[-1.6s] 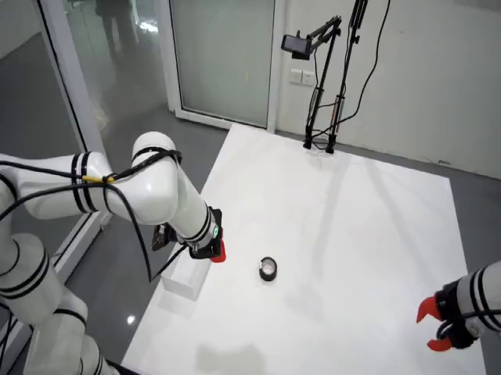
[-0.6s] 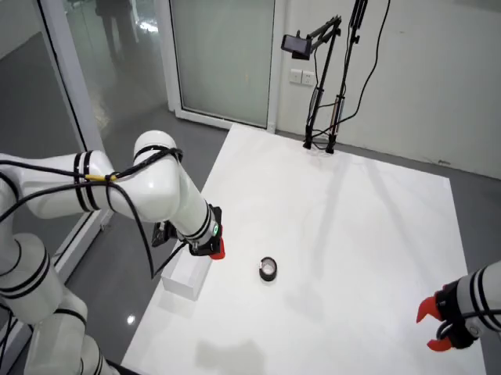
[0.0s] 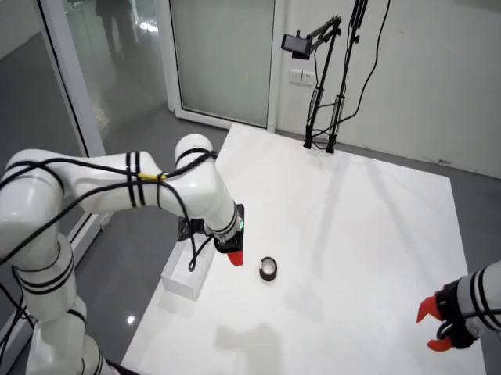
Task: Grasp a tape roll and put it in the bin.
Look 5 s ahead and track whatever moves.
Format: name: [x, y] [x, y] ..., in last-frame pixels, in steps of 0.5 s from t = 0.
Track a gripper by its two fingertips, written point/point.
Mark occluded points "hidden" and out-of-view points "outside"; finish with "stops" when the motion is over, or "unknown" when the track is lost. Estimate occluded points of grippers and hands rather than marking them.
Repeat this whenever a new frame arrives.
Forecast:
gripper: [237, 232]/[236, 260] [251, 229]/[250, 259] [248, 215]/[248, 248] [253, 214]/[252, 246] [261, 215]/[257, 247] [267, 223]/[262, 254] [271, 230]/[267, 260] [271, 238]/[268, 268] [272, 242]/[270, 271] [271, 251]/[271, 267] [272, 260]/[272, 260]

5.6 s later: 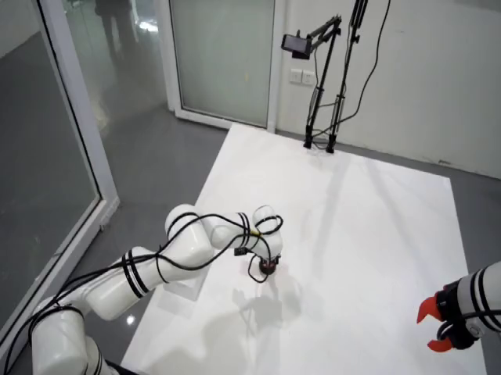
black tape roll: [268, 266] [268, 266] [268, 266] [268, 266] [268, 266] [268, 263] [268, 260] [269, 261] [261, 251] [250, 238] [216, 231]
gripper: [274, 263]/[274, 267] [274, 257]/[274, 269] [276, 250]/[275, 262] [273, 243]/[272, 259] [272, 246]/[271, 261] [271, 250]/[270, 265] [271, 259]/[271, 260] [272, 256]/[272, 257] [272, 242]/[272, 243] [251, 229]/[251, 229] [211, 218]/[211, 218]

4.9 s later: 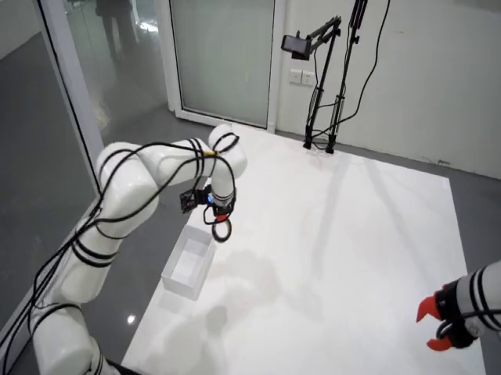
black tape roll: [222, 230] [194, 236] [188, 245] [187, 255] [188, 256] [194, 257] [194, 268] stops
gripper: [219, 218]/[219, 219] [189, 222]/[190, 223] [185, 237]/[185, 237] [186, 245]/[186, 246] [187, 247]/[187, 247] [194, 249]/[194, 249] [190, 246]/[194, 256] [189, 246]/[190, 246] [194, 224]/[194, 224] [213, 219]/[213, 219] [231, 241]/[231, 242]

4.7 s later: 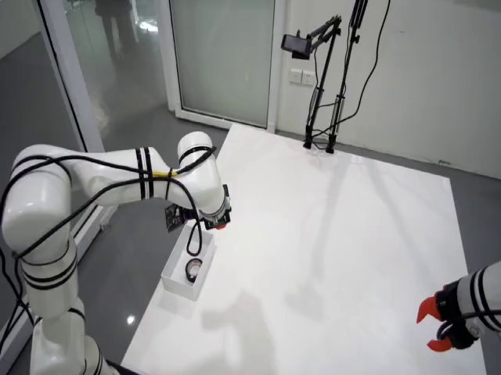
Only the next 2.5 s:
gripper: [221, 224]/[221, 225] [235, 255]/[235, 255] [239, 272]/[239, 272] [238, 268]/[238, 268] [236, 263]/[236, 263] [235, 256]/[235, 256]

